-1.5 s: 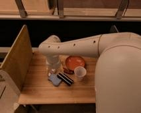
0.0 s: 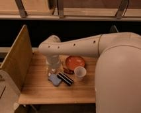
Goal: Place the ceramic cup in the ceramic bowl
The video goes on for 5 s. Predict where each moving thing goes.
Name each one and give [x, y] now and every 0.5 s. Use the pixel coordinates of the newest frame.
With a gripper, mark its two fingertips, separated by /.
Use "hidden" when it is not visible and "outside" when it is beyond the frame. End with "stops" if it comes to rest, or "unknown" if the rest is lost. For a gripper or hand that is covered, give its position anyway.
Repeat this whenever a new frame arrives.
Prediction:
translucent white cup: [80, 73] [80, 73] [80, 73] [80, 73] [80, 73] [80, 73] [80, 73] [80, 74] [78, 73] [76, 69] [77, 58]
robot's right gripper: [49, 75]/[63, 73] [49, 74]/[63, 73] [53, 70]/[66, 69] [59, 68]/[72, 67] [59, 70]/[71, 69] [64, 73]/[76, 72] [66, 70]/[78, 70] [67, 73]/[78, 74] [70, 72]/[73, 72] [70, 67]/[71, 67] [71, 57]/[72, 57]

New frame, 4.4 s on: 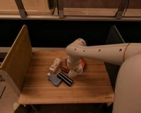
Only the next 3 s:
translucent white cup: [76, 71] [77, 61] [77, 59] [81, 61] [80, 62] [79, 63] [78, 63]
robot's right gripper: [71, 69]/[72, 69] [71, 59]/[72, 59] [72, 56]/[73, 56] [76, 60]/[77, 60] [75, 59]/[78, 58] [68, 62]/[79, 59] [68, 63]/[81, 60]

